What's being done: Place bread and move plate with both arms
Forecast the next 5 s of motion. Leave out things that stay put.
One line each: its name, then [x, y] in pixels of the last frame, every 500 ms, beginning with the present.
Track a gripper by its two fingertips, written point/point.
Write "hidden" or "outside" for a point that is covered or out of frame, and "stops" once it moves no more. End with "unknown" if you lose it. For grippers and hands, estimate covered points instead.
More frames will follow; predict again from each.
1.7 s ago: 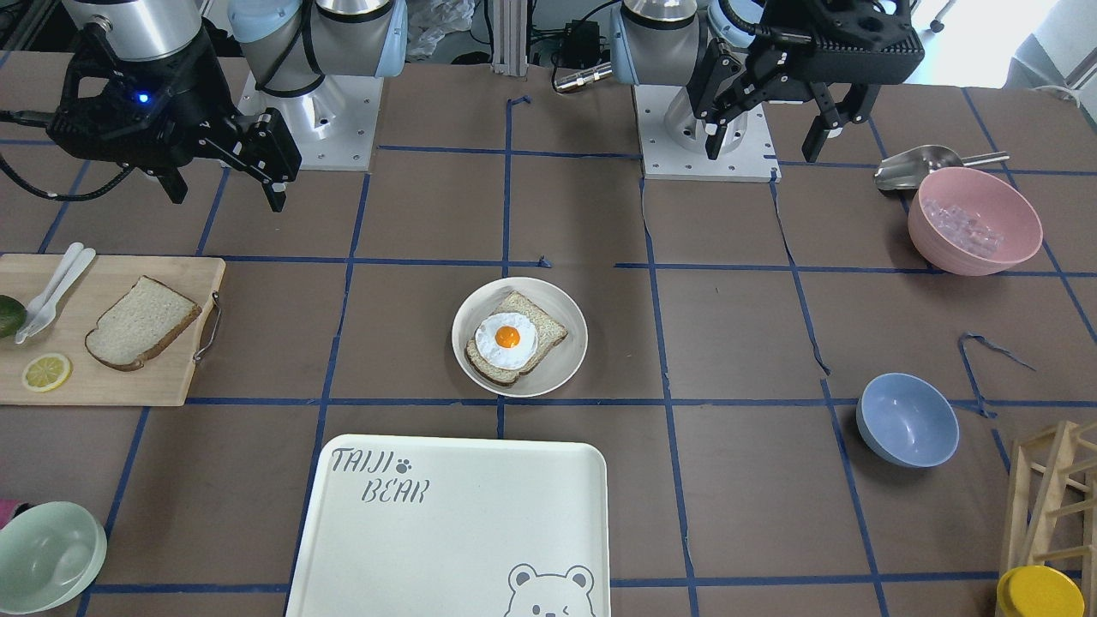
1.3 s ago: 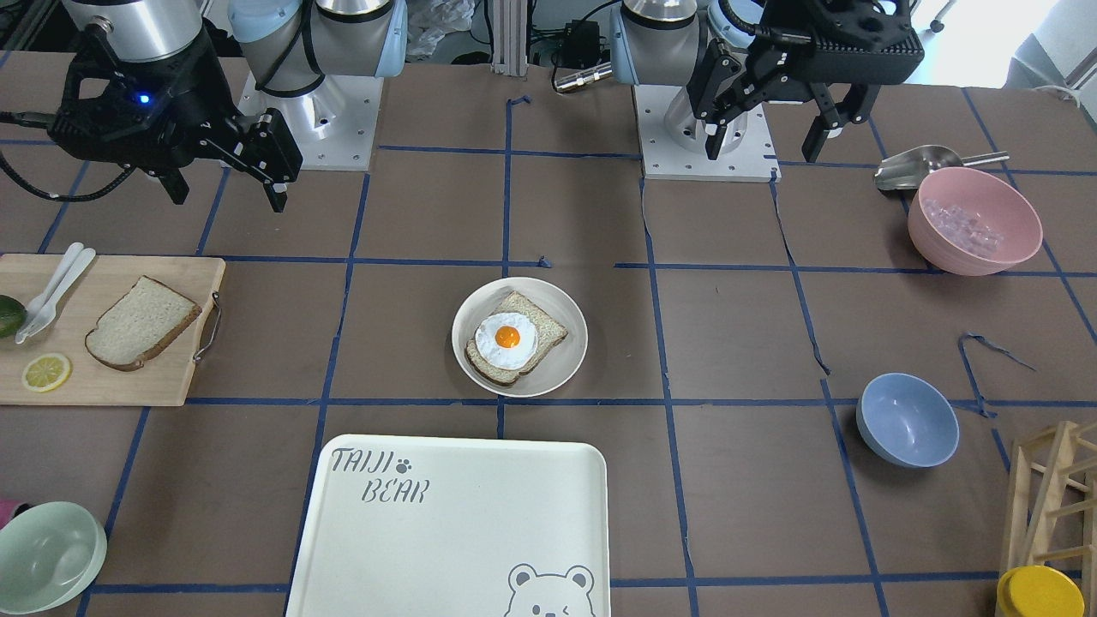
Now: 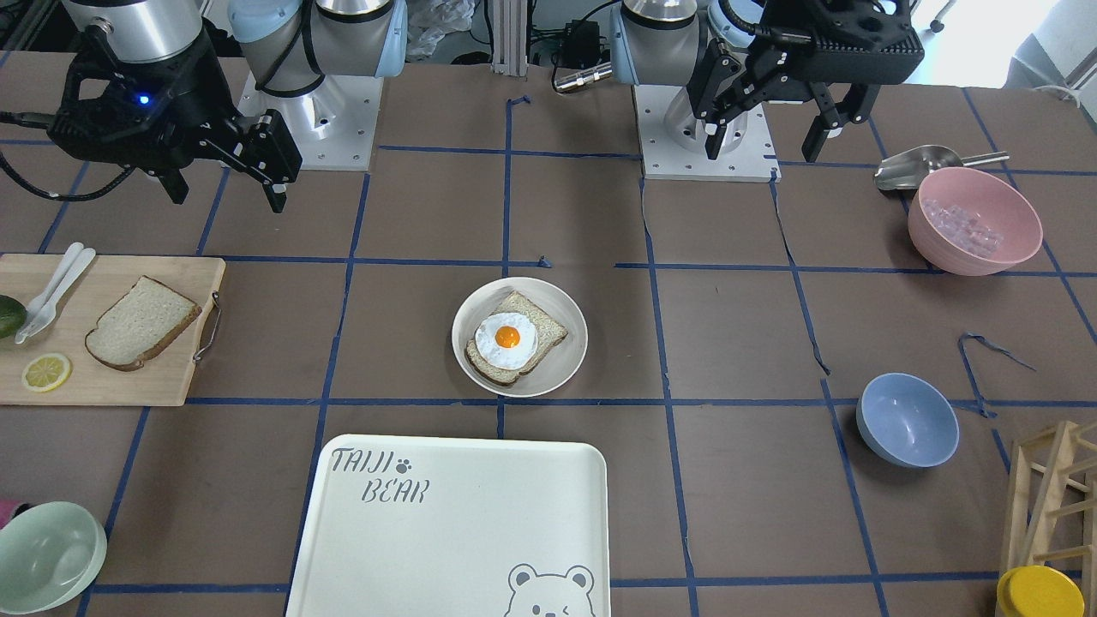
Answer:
robot's right gripper: [277, 206]/[187, 198] [278, 206]/[187, 199] [277, 206]/[186, 199] [276, 206]/[186, 199] [276, 207]/[186, 199] [275, 209]/[184, 201] [252, 232]/[162, 218] [208, 297]/[124, 277] [214, 313]/[146, 290] [208, 316]/[156, 296] [195, 334]/[150, 316]

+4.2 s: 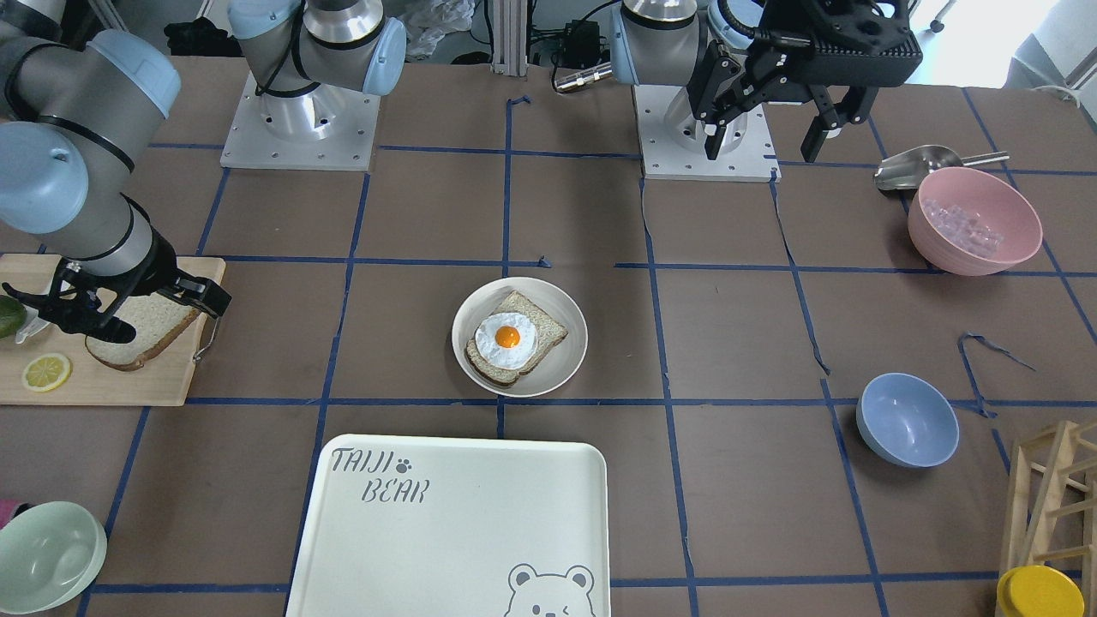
plain bread slice: [142, 322] [142, 322] [142, 322] [142, 322] [142, 322] [142, 322] [142, 322] [142, 323] [145, 323] [168, 319] [257, 320]
robot's right gripper: [215, 311]/[152, 289] [201, 323]/[152, 304] [195, 341]/[150, 323] [193, 342]/[159, 328] [190, 343]/[159, 330] [183, 340]/[153, 328] [180, 338]/[163, 331] [173, 335]/[170, 334] [167, 322]/[163, 321] [173, 312]/[172, 311] [266, 300]/[264, 299]

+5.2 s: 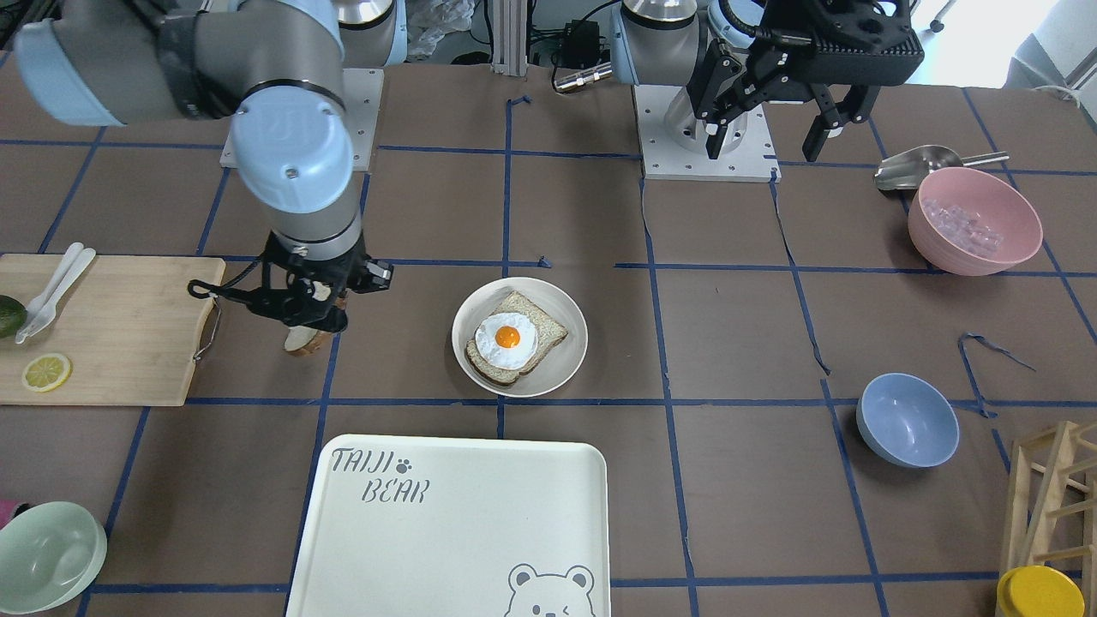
plain bread slice: [310, 322] [390, 319] [469, 315] [502, 319] [512, 327] [515, 323] stops
robot's left gripper: [801, 154]/[713, 152] [802, 154]/[714, 152] [801, 153]/[713, 152] [801, 154]/[713, 152] [801, 154]/[713, 152] [801, 154]/[713, 152] [796, 158]/[708, 155] [767, 191]/[686, 189] [708, 241]/[638, 244] [643, 284]/[582, 287] [613, 301]/[561, 305]
robot's right gripper: [340, 288]/[339, 288] [463, 279]/[462, 278] [517, 285]/[516, 285] [530, 288]/[528, 288] [542, 300]/[537, 299] [557, 311]/[503, 299] [495, 316]/[424, 312] [400, 277]/[320, 278] [364, 247]/[281, 247] stops

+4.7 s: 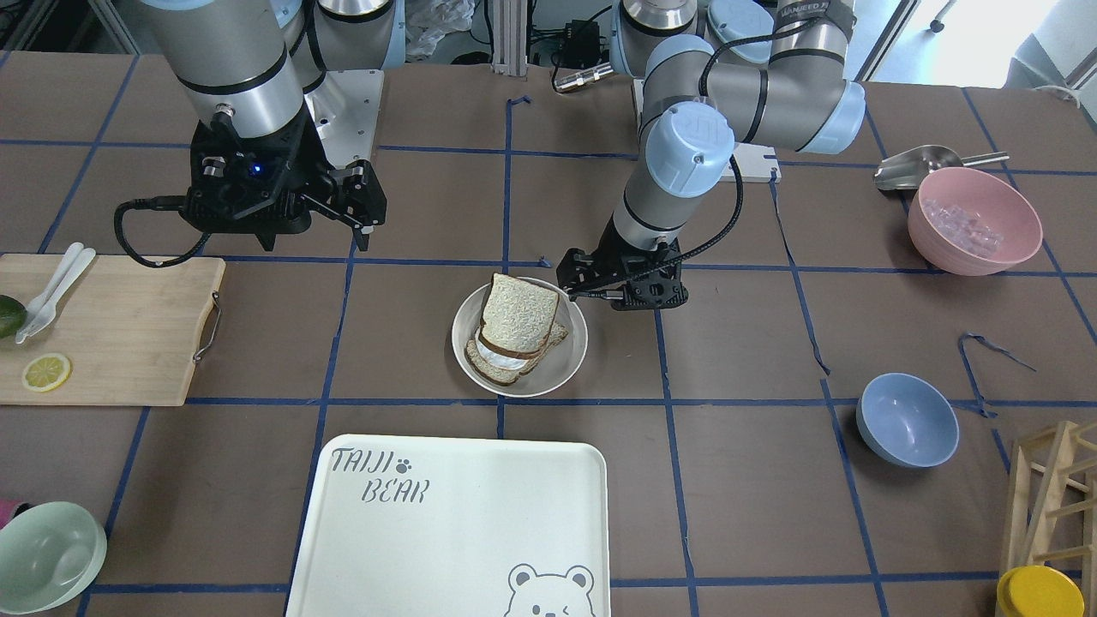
plain bread slice: [518, 317] [518, 317] [518, 317] [520, 316] [520, 319] [514, 337] [508, 355] [499, 397] [489, 456] [478, 515] [474, 518]
round white plate: [519, 338] [519, 338] [519, 338] [521, 337] [522, 340] [516, 359] [510, 378] [502, 421] [493, 479] [484, 537] [479, 539]
egg-topped bread slice: [518, 338] [518, 338] [518, 338] [520, 337] [520, 340] [513, 361] [507, 381] [498, 424] [489, 482] [480, 541] [475, 542]
fried egg: [506, 339] [506, 339] [506, 339] [508, 338] [508, 342] [501, 362] [495, 381] [486, 425] [477, 485] [468, 546] [465, 545]
robot's left gripper: [628, 291]/[570, 294] [611, 305]/[561, 309] [597, 313]/[569, 315] [590, 319]/[572, 321] [583, 322]/[581, 322] [576, 320]/[574, 320] [578, 341]/[576, 341] [577, 406]/[575, 406] [569, 485]/[567, 485] [558, 506]/[556, 507] [550, 502]/[536, 506]

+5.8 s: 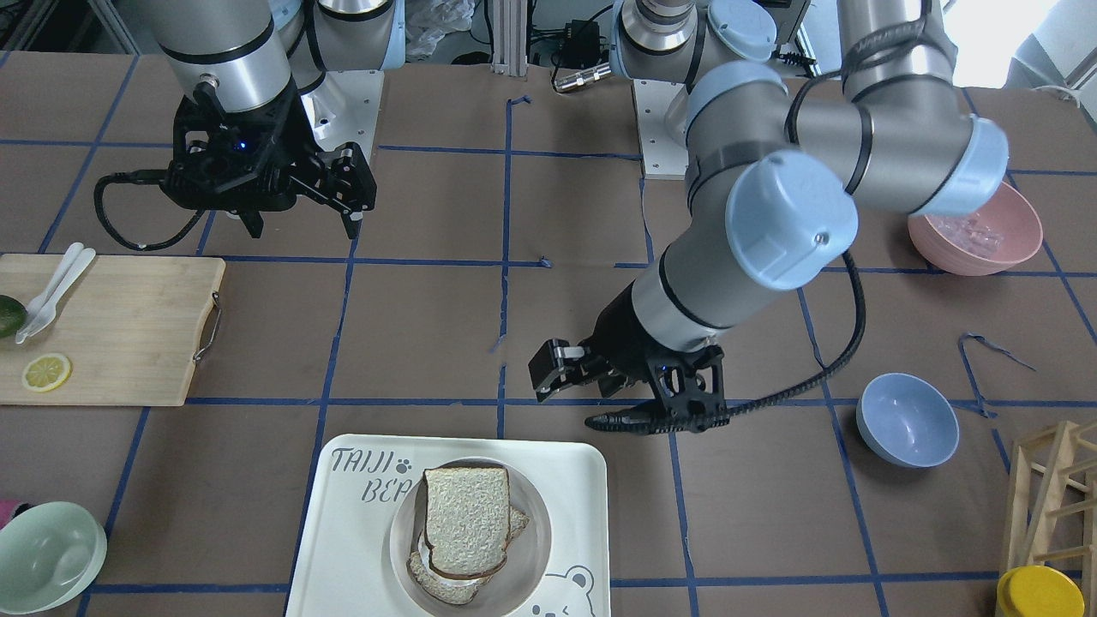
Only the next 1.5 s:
robot's left gripper: [593, 394]/[541, 399] [680, 280]/[599, 275] [724, 238]/[641, 235] [742, 199]/[657, 196]
robot's right gripper: [350, 231]/[263, 231] [350, 229]/[263, 229] [345, 205]/[259, 207] [315, 198]/[228, 202]

